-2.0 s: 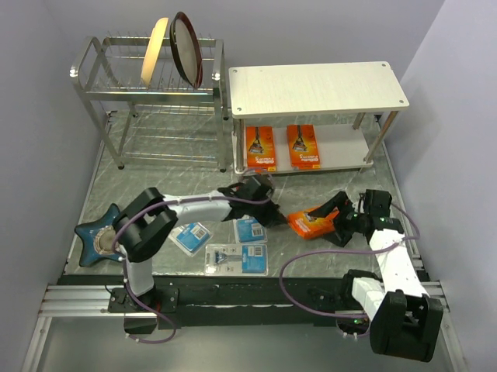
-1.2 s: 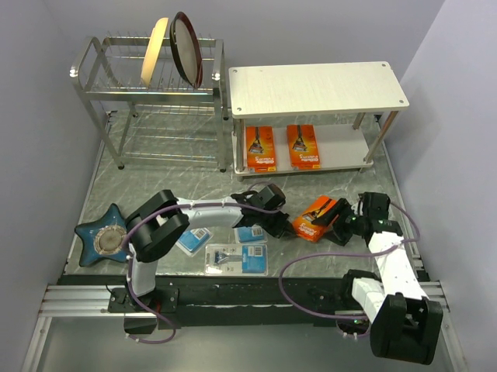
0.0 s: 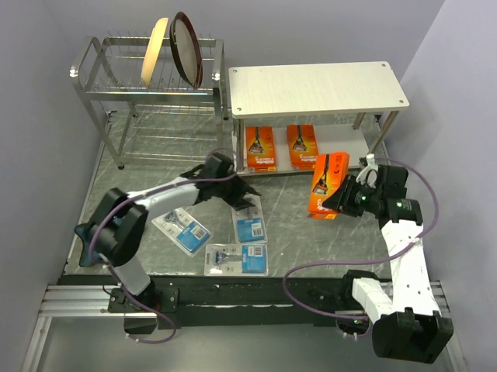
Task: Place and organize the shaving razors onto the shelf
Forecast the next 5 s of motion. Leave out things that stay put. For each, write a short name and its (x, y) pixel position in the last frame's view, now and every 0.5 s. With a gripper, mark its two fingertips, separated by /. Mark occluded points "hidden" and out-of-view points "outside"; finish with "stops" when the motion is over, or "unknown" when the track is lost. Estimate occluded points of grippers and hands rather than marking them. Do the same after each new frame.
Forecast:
orange razor box: (328, 185) (340, 164) (343, 156) (342, 157) (340, 159) (340, 160) (340, 160) (340, 159) (340, 158) (340, 154) (342, 149)
robot's left gripper: (253, 205)/(259, 195) (221, 189)/(226, 177) (205, 196)/(215, 183) (199, 207)/(212, 196) (193, 216)/(208, 206) (191, 218)/(206, 207) (188, 217)/(202, 206) (179, 207)/(197, 205) (179, 214)/(197, 211) (182, 215)/(201, 214) (183, 216)/(202, 215)
robot's right gripper: (324, 204)/(329, 206) (340, 182)/(346, 183) (341, 174)/(347, 174) (341, 174)/(346, 175) (335, 166)/(349, 171) (339, 161)/(358, 170) (339, 179)/(349, 193) (339, 173)/(342, 187) (338, 177)/(339, 184) (344, 174)/(344, 175) (355, 166)/(355, 167)

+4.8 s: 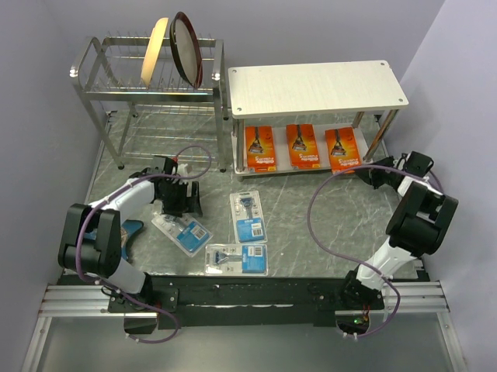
blue razor blister pack: (248, 217) (248, 217) (248, 217) (248, 217) (248, 217) (248, 217) (248, 217) (248, 217) (248, 217) (250, 217) (261, 198)
robot's left gripper: (182, 215)/(201, 215) (185, 217)/(205, 217) (189, 218)/(209, 220) (191, 217)/(211, 220) (190, 206)/(208, 217) (175, 194)/(193, 208) (156, 183)/(176, 191) (143, 180)/(164, 184) (141, 180)/(162, 182) stops
robot's right gripper: (353, 168)/(353, 169) (355, 164)/(355, 166) (352, 163)/(352, 165) (354, 160)/(355, 172) (312, 183)/(323, 185) (265, 203)/(261, 188) (261, 204)/(250, 196) (258, 209)/(248, 204) (256, 211)/(245, 205) (252, 215)/(246, 212) (273, 215)/(271, 214)

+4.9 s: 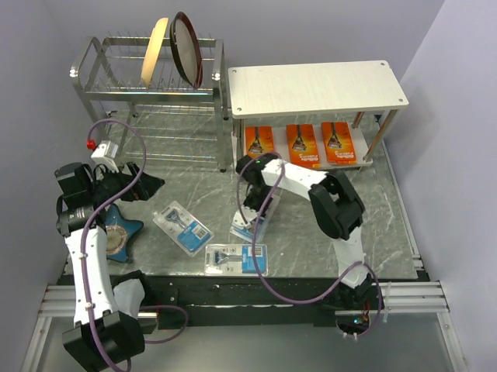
blue razor blister pack: (255, 216) (281, 143) (334, 77) (372, 59) (369, 73) (363, 76) (361, 78) (361, 81) (367, 82) (371, 83) (371, 83)
robot's left gripper: (143, 179)/(163, 180) (158, 185)/(173, 184) (169, 180)/(182, 179) (171, 187)/(184, 185) (171, 190)/(184, 188) (169, 190)/(182, 187) (169, 193)/(182, 190) (169, 193)/(182, 189) (169, 193)/(181, 189) (167, 189)/(179, 184) (166, 188)/(178, 184)
robot's right gripper: (259, 212)/(258, 212) (278, 178)/(277, 176) (341, 58)/(345, 56) (372, 64)/(376, 64) (369, 74)/(372, 74) (363, 74)/(367, 74) (358, 76)/(364, 76) (361, 79)/(365, 79) (351, 77)/(380, 78) (327, 99)/(359, 88) (338, 73)/(368, 71)

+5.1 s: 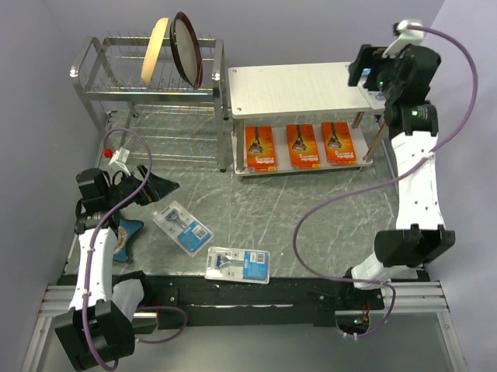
robot's left gripper: (165, 188)/(177, 184) (163, 189)/(176, 185) (163, 189)/(175, 184) (163, 189)/(175, 183) (163, 189)/(174, 183) (162, 190)/(174, 183) (163, 190)/(174, 183) (189, 168)/(202, 183) (225, 238)/(222, 261) (234, 254)/(231, 267) (237, 260)/(236, 263)
robot's right gripper: (350, 66)/(380, 67) (364, 80)/(388, 83) (370, 86)/(385, 87) (366, 85)/(378, 87) (360, 83)/(369, 83) (354, 82)/(369, 82) (329, 93)/(354, 90) (278, 169)/(298, 149) (319, 140)/(348, 136) (321, 129)/(349, 128) (324, 130)/(353, 129)

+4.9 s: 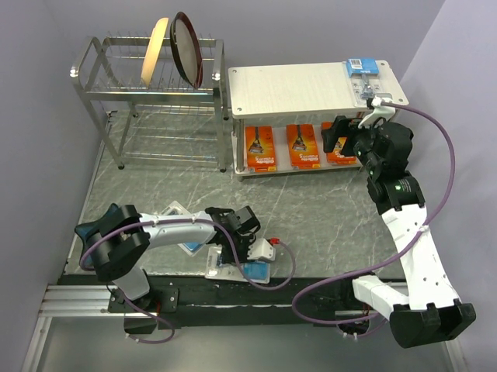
blue razor blister pack: (238, 265) (246, 217) (275, 132) (279, 73) (262, 76) (259, 83) (258, 84) (258, 84) (259, 85) (269, 85) (291, 85)
robot's left gripper: (237, 261)/(236, 264) (236, 222)/(236, 225) (274, 128)/(276, 132) (273, 84)/(276, 85) (250, 74)/(255, 75) (254, 68)/(282, 72) (180, 53)/(217, 61) (159, 97)/(189, 109) (145, 102)/(173, 110) (145, 108)/(172, 114) (147, 109)/(171, 113)
robot's right gripper: (324, 130)/(353, 129) (333, 112)/(365, 108) (382, 98)/(418, 106) (368, 106)/(400, 115) (362, 110)/(392, 118) (349, 113)/(377, 119) (291, 73)/(321, 75) (237, 73)/(267, 74) (239, 79)/(267, 81) (243, 85)/(262, 86) (281, 89)/(297, 88)

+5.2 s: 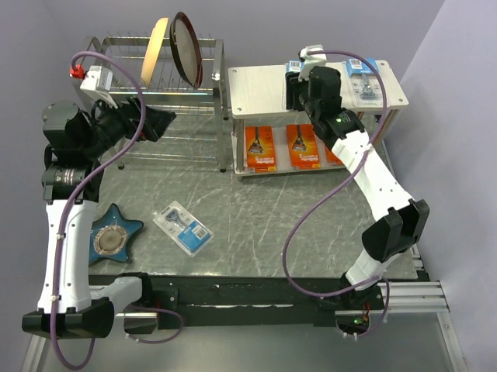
blue razor blister pack: (301, 84) (316, 84) (318, 84) (317, 88) stops
blue razor blister pack: (183, 229) (183, 229) (183, 229) (183, 229) (183, 229) (183, 229) (183, 229) (185, 226) (222, 194) (259, 100) (273, 77)
robot's left gripper: (150, 108)/(174, 112) (155, 113)/(176, 115) (156, 114)/(176, 115) (157, 113)/(177, 114) (151, 143)/(173, 161) (163, 201)/(159, 218) (187, 219)/(182, 229) (185, 223)/(183, 226) (225, 195)/(224, 198) (255, 102)/(257, 104) (266, 77)/(269, 77)
robot's right gripper: (289, 93)/(306, 90) (308, 93)/(323, 89) (309, 94)/(324, 90) (305, 95)/(332, 88) (305, 96)/(334, 86) (301, 104)/(329, 93) (307, 108)/(336, 97) (306, 108)/(336, 98) (337, 96)/(369, 95) (362, 90)/(393, 100) (358, 95)/(386, 105)

